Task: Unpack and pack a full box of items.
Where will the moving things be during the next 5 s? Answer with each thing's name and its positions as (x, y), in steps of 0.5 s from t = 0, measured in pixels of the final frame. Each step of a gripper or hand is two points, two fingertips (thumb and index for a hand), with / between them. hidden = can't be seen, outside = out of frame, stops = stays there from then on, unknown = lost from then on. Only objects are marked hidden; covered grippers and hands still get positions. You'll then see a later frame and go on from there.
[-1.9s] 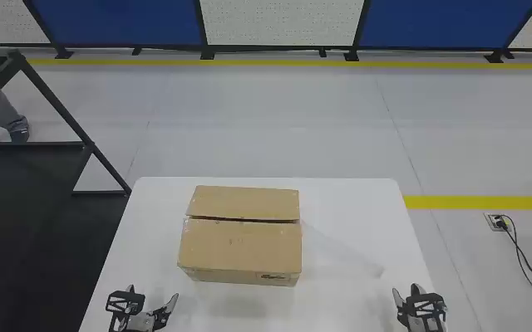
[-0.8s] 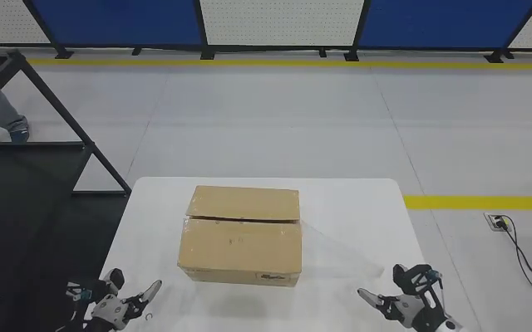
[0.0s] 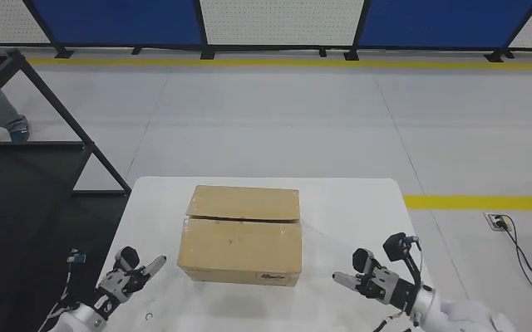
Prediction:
robot's left gripper: (130, 252)/(166, 260) (141, 246)/(168, 255) (150, 235)/(163, 230) (162, 237)/(165, 222) (168, 237)/(174, 214) (183, 246)/(190, 224) (177, 242)/(177, 219) (176, 243)/(171, 218) (179, 245)/(176, 222) (179, 244)/(177, 222) (174, 250)/(165, 246)
robot's right gripper: (333, 278)/(356, 254) (338, 258)/(341, 245) (331, 230)/(330, 229) (324, 216)/(324, 223) (311, 215)/(308, 220) (311, 217)/(308, 222) (305, 226)/(302, 228) (315, 261)/(298, 248) (309, 308)/(296, 283) (302, 326)/(293, 300) (297, 324)/(290, 302)

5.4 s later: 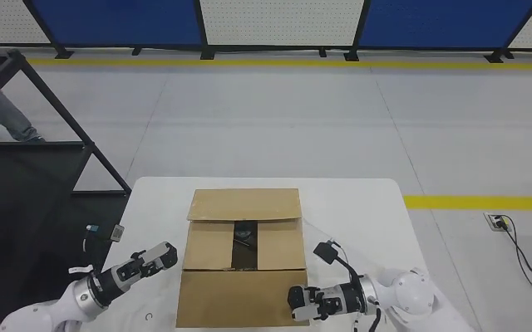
hand on the left: outside outside outside outside (29, 29)/(48, 41) (31, 21)/(48, 29) (33, 14)/(47, 17) (35, 6)/(47, 5) (33, 15)/(47, 16) (28, 24)/(48, 26) (31, 27)/(55, 32)
hand on the right: outside outside outside outside outside outside outside (32, 15)/(42, 32) (17, 6)/(21, 16) (10, 5)/(9, 13) (15, 7)/(14, 17)
robot's left gripper: (174, 250)/(166, 246) (174, 250)/(166, 246) (174, 250)/(166, 246) (174, 250)/(166, 246) (174, 250)/(166, 246) (174, 250)/(166, 246) (158, 227)/(133, 219) (148, 221)/(114, 212) (139, 209)/(102, 193) stops
robot's right gripper: (295, 318)/(290, 299) (291, 319)/(289, 303) (288, 317)/(288, 304) (288, 317)/(288, 303) (293, 313)/(288, 293) (296, 280)/(290, 264) (287, 251)/(283, 248) (292, 225)/(287, 234) (304, 198)/(302, 224) (296, 190)/(293, 219) (294, 170)/(288, 199)

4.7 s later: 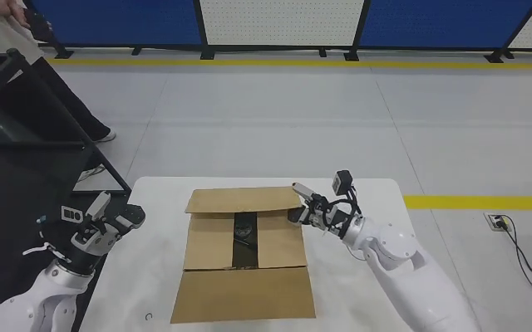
hand on the left: (27, 25)/(50, 28) (34, 28)/(58, 35) outside outside outside (29, 37)/(23, 43) outside outside outside outside outside
hand on the right: (11, 6)/(9, 15) (18, 7)/(17, 18) outside outside outside (121, 41)/(128, 46) (106, 63)/(114, 71) (61, 70)/(72, 80) (56, 67)/(66, 73) (66, 76)/(75, 81) (77, 90)/(86, 94)
robot's right gripper: (295, 183)/(290, 211) (290, 163)/(285, 192) (283, 151)/(282, 180) (282, 142)/(284, 172) (280, 142)/(281, 173) (280, 136)/(281, 167) (272, 138)/(279, 170) (269, 144)/(279, 177) (271, 139)/(280, 172) (272, 122)/(273, 151) (270, 127)/(269, 151)

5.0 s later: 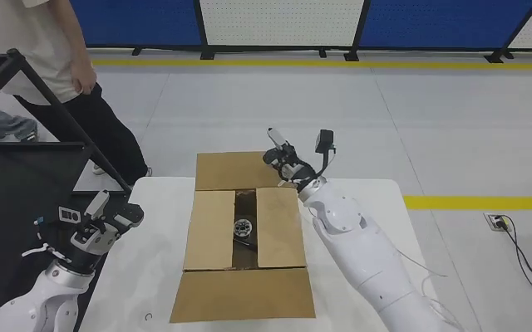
hand on the right: (77, 90)/(86, 94) (61, 108)/(70, 112) (35, 90)/(43, 93) outside outside outside outside outside outside outside outside
robot's left gripper: (138, 207)/(103, 192) (137, 209)/(101, 193) (138, 223)/(106, 211) (139, 225)/(107, 209) (139, 226)/(110, 209) (139, 226)/(110, 209) (139, 227)/(110, 209) (124, 237)/(95, 220) (121, 236)/(89, 221) (127, 234)/(94, 218) (125, 247)/(69, 231)
robot's right gripper: (270, 127)/(269, 151) (261, 136)/(261, 159) (222, 192)/(244, 210) (216, 205)/(243, 220) (210, 219)/(241, 233) (204, 211)/(232, 228) (192, 200)/(217, 216) (153, 193)/(185, 207) (150, 188)/(184, 204) (135, 200)/(169, 214) (126, 211)/(157, 228)

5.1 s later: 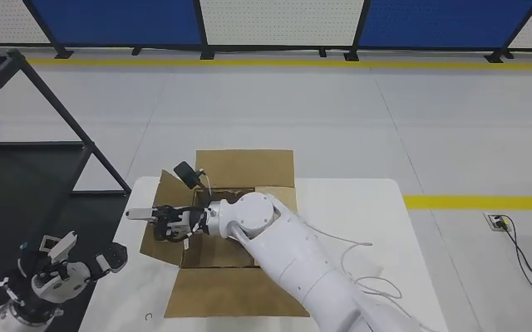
robot's left gripper: (127, 250)/(71, 234) (157, 255)/(121, 239) (155, 246)/(124, 231) (142, 231)/(95, 216) (136, 225)/(88, 206) (140, 220)/(103, 199) (110, 227)/(60, 209) (95, 236)/(34, 222) (81, 237)/(8, 227) (102, 238)/(37, 225) (139, 249)/(103, 231)
robot's right gripper: (127, 212)/(157, 229) (131, 199)/(157, 219) (140, 195)/(164, 214) (150, 193)/(170, 210) (185, 172)/(198, 187) (201, 183)/(216, 200) (147, 209)/(181, 217) (105, 223)/(155, 226) (103, 236)/(151, 242) (112, 221)/(155, 230) (127, 207)/(163, 221)

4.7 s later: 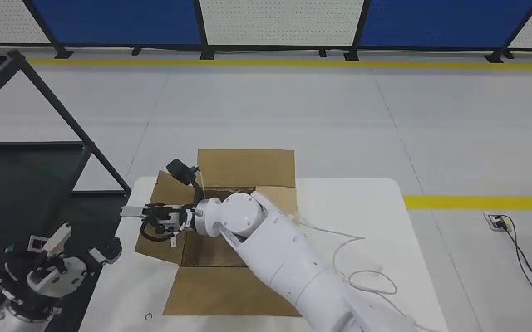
robot's left gripper: (119, 241)/(64, 226) (141, 248)/(107, 229) (144, 240)/(114, 218) (145, 242)/(118, 219) (149, 248)/(130, 222) (154, 252)/(143, 224) (162, 259)/(155, 229) (173, 262)/(170, 231) (178, 262)/(175, 230) (172, 260)/(169, 228) (150, 249)/(133, 223)
robot's right gripper: (120, 210)/(159, 222) (130, 206)/(164, 221) (138, 198)/(169, 212) (159, 178)/(184, 192) (178, 171)/(197, 182) (190, 176)/(206, 184) (191, 181)/(206, 189) (195, 182)/(208, 190) (196, 184)/(209, 191) (198, 182)/(210, 190) (184, 197)/(206, 211)

